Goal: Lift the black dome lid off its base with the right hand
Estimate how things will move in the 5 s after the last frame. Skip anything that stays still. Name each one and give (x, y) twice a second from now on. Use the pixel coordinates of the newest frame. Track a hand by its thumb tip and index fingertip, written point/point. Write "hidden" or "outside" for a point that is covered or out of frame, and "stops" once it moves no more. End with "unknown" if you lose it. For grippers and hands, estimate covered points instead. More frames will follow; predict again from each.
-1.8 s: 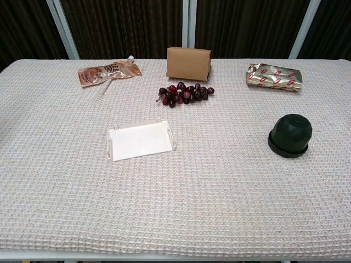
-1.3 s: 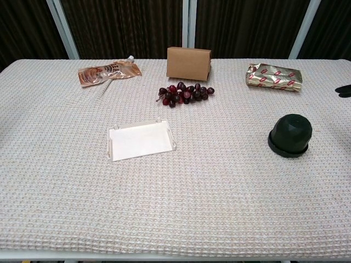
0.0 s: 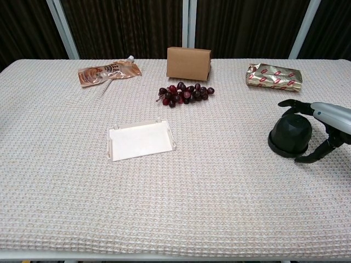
black dome lid: (291, 134) (291, 134) (292, 131) (301, 91) (300, 91) (296, 102) (316, 17) (297, 50) (271, 84) (269, 91) (326, 68)
black round base: (288, 143) (288, 143) (289, 140) (295, 101) (295, 101) (293, 112) (311, 31) (293, 61) (269, 94) (267, 101) (321, 79)
right hand: (296, 160)/(279, 105) (290, 159)/(275, 105) (290, 156)/(276, 102) (296, 120)/(283, 76) (297, 119)/(281, 80) (298, 129)/(276, 92) (310, 54)/(293, 9) (294, 81)/(277, 38) (273, 112)/(254, 71) (270, 118)/(252, 79) (322, 96)/(308, 56)

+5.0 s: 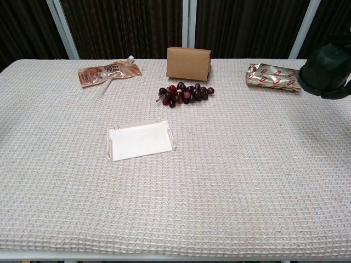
black dome lid: (326, 68) (331, 73) (305, 94) (294, 116) (307, 127) (307, 133) (307, 134) (306, 134) (308, 123) (342, 114) (348, 128)
black round base: (321, 79) (327, 84) (302, 104) (291, 125) (304, 135) (303, 142) stops
right hand: (322, 96)/(308, 56) (330, 101)/(315, 61) (305, 121)/(288, 83) (295, 141)/(277, 105) (307, 151)/(290, 117) (307, 156)/(287, 109) (312, 153)/(291, 101) (309, 150)/(293, 113) (311, 137)/(297, 104) (343, 128)/(335, 96) (350, 135)/(346, 83)

